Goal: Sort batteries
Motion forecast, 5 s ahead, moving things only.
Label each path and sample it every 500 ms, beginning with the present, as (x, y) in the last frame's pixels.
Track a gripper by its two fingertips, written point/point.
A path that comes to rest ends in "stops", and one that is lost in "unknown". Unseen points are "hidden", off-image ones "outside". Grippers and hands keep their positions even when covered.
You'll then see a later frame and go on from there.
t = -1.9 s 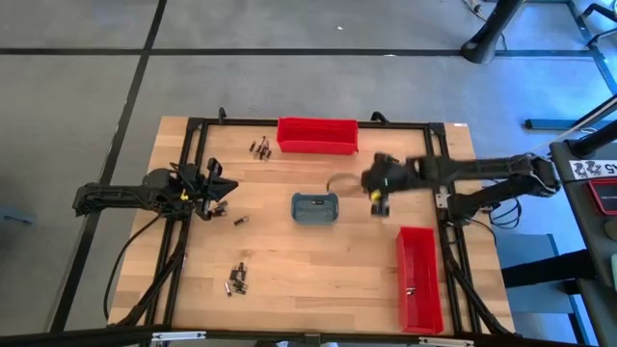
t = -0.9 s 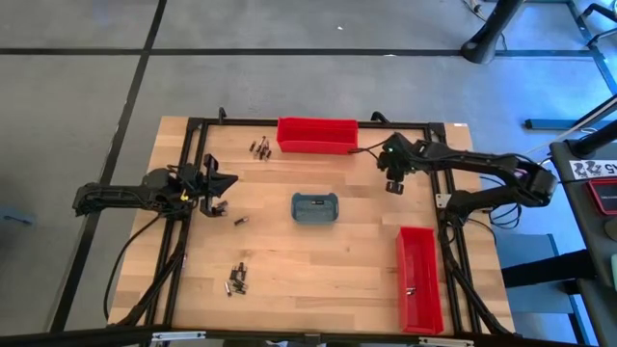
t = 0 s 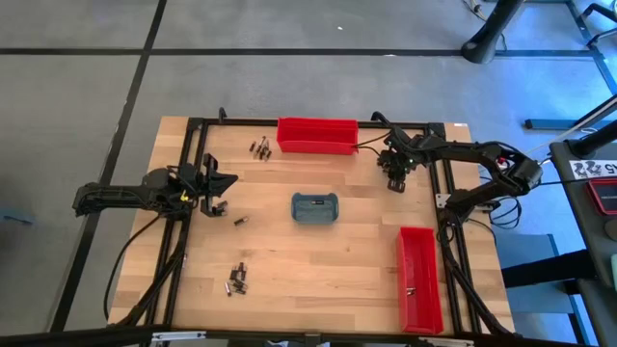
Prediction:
robot's right gripper: (389, 178)/(390, 172) (380, 184)/(380, 184) (340, 181)/(340, 180) (315, 207)/(315, 207) (320, 211)/(320, 211) (319, 213)/(319, 208) (321, 189)/(321, 178) (381, 174)/(385, 166) (389, 169)/(393, 161) (390, 173)/(392, 169) (384, 179)/(384, 178)

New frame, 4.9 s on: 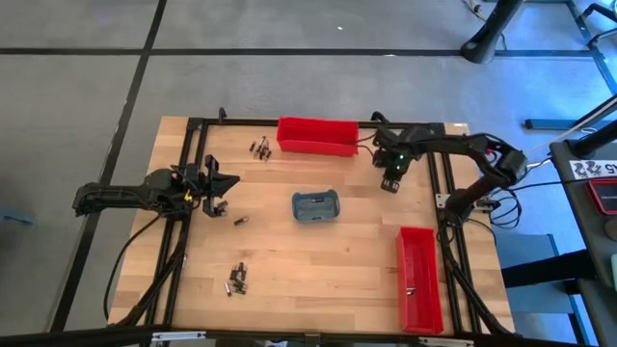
black battery: (377, 162) (356, 173) (317, 197) (314, 202) stops
black battery: hidden hidden (387, 180) (389, 187) (389, 192) hidden hidden hidden hidden hidden (330, 198)
robot's right gripper: (389, 179)/(389, 178) (359, 176)/(360, 175) (319, 199)/(319, 198) (318, 208)/(317, 205) (329, 199)/(328, 190) (380, 204)/(381, 195) (390, 198)/(391, 189) (390, 192)/(390, 191) (386, 187)/(386, 187) (350, 181)/(350, 180) (326, 205)/(326, 204)

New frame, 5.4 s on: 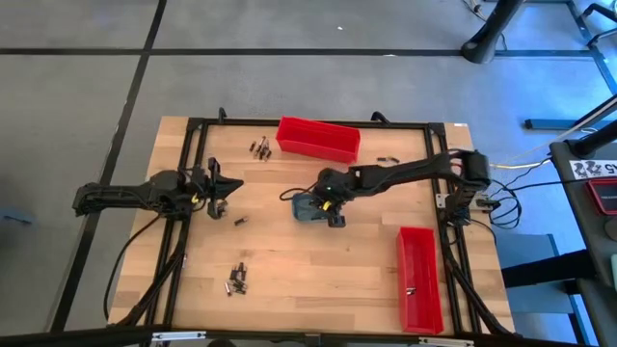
robot's right gripper: (319, 207)/(319, 206) (317, 207)/(317, 206) (316, 209)/(316, 207) (328, 200)/(326, 187) (373, 166)/(376, 157) (379, 163)/(382, 155) (383, 161)/(384, 155) (371, 161)/(376, 155) (372, 169)/(377, 160) (381, 161)/(386, 153) (380, 168)/(381, 165)

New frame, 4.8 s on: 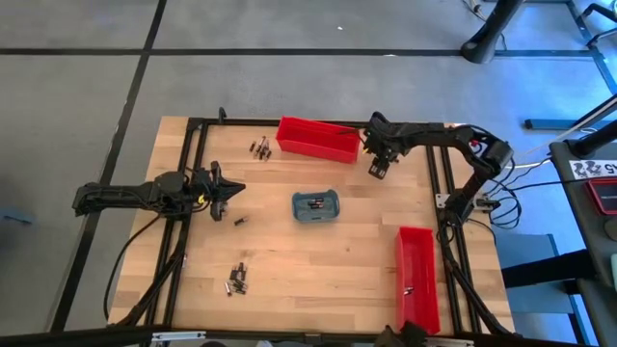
black battery: hidden hidden (346, 167) (329, 192) (316, 213) stops
robot's right gripper: (380, 166)/(384, 159) (383, 168)/(384, 167) (351, 169)/(351, 168) (314, 213)/(314, 212) (318, 214)/(317, 207) (353, 177)/(354, 168) (389, 163)/(395, 158) (394, 160)/(400, 156) (397, 161)/(402, 156) (384, 163)/(389, 158) (368, 197)/(372, 190)

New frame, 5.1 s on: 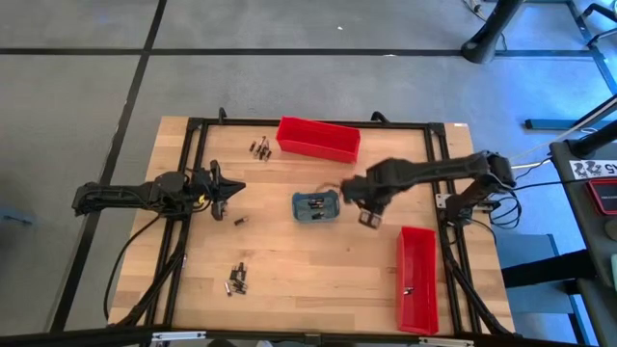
red bin with batteries: (416, 280) (421, 275) (426, 270) (430, 265) (432, 259) stops
robot's right gripper: (375, 205)/(378, 197) (408, 241)/(413, 235) (423, 235)/(424, 234) (429, 216)/(429, 216) (402, 204)/(402, 204) (401, 211)/(401, 210) (379, 166)/(380, 166) (385, 157)/(395, 150) (384, 168)/(390, 163) (387, 171)/(387, 171) (399, 177)/(405, 171)

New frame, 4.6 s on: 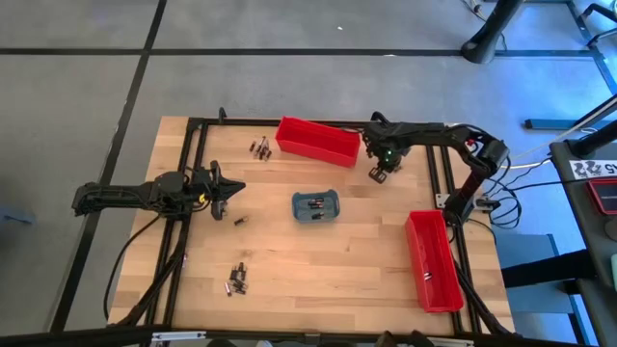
black battery: (396, 169) hidden hidden hidden hidden (362, 180) hidden hidden hidden (321, 207) (321, 207)
robot's left gripper: (245, 185)/(245, 185) (245, 185)/(245, 185) (245, 185)/(245, 185) (245, 185)/(245, 185) (245, 185)/(245, 185) (245, 184)/(245, 185) (241, 170)/(241, 170) stops
robot's right gripper: (386, 170)/(386, 170) (400, 179)/(409, 172) (406, 192)/(418, 184) (408, 189)/(414, 183) (406, 186)/(407, 185) (377, 165)/(378, 164) (318, 196)/(318, 195) (323, 206)/(322, 203) (322, 196)/(320, 188) (313, 170)/(317, 162) (320, 164)/(323, 157)

